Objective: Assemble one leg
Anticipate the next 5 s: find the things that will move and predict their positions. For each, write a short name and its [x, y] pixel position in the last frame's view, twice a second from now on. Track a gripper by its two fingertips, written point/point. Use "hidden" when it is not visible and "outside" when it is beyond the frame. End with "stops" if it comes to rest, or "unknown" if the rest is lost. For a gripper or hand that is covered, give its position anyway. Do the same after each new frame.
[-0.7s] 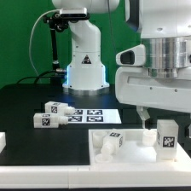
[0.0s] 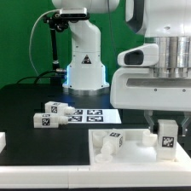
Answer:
gripper: [155, 133]/[181, 134] [159, 132]/[175, 134] [160, 132]/[169, 136] [151, 129]/[178, 138] [148, 131]/[184, 136] [149, 134]/[182, 133] [158, 134]/[174, 134] [159, 133]/[172, 137] [163, 132]/[171, 137] [155, 131]/[186, 139] [152, 133]/[189, 137]

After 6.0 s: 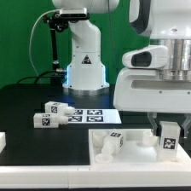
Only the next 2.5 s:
white square table leg: [169, 141] [165, 141] [165, 141] [167, 142] [166, 142] [165, 142]
gripper: [162, 135]/[178, 136] [159, 133]/[174, 137] [160, 133]/[171, 138] [166, 133]/[168, 139] [167, 133]/[167, 139] [170, 122]/[174, 133]

